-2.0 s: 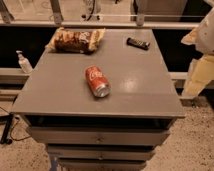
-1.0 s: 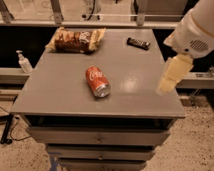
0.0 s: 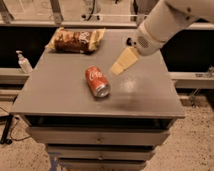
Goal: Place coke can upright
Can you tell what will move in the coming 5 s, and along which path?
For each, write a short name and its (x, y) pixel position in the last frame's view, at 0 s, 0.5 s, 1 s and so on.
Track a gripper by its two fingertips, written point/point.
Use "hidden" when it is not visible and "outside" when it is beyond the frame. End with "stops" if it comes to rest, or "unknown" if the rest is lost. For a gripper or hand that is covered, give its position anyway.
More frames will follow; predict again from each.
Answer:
red coke can: (98, 81) (98, 81) (98, 81) (98, 81) (98, 81) (100, 80) (107, 77) (117, 60) (125, 42) (128, 36) (135, 37)
robot gripper: (111, 73)/(134, 43) (97, 71)/(130, 52) (85, 71)/(124, 59) (76, 74)/(117, 63) (78, 79)/(115, 67) (85, 81)/(114, 70) (94, 79)/(115, 70) (104, 60)/(121, 52) (112, 41)/(126, 34) (115, 33)/(126, 27) (122, 33)/(131, 28)

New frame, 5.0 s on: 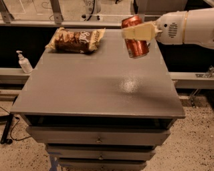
red coke can: (135, 37) (133, 36) (127, 35) (121, 37) (120, 46) (121, 52) (123, 55) (124, 57) (125, 58) (126, 57) (128, 58)
robot gripper: (122, 33)/(131, 28) (120, 33)/(128, 27) (117, 34)/(125, 26) (113, 39)/(122, 27) (113, 50)/(122, 35) (114, 57)/(123, 42) (116, 60)/(125, 46) (117, 62)/(126, 47) (118, 62)/(127, 48) (118, 61)/(127, 47) (122, 64)/(133, 45)

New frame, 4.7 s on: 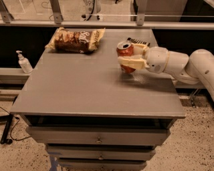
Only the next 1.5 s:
red coke can: (126, 57) (128, 59) (131, 61) (132, 62)
robot gripper: (118, 60)/(128, 47) (124, 66)/(136, 44) (129, 72)/(144, 42) (133, 76)/(149, 40)

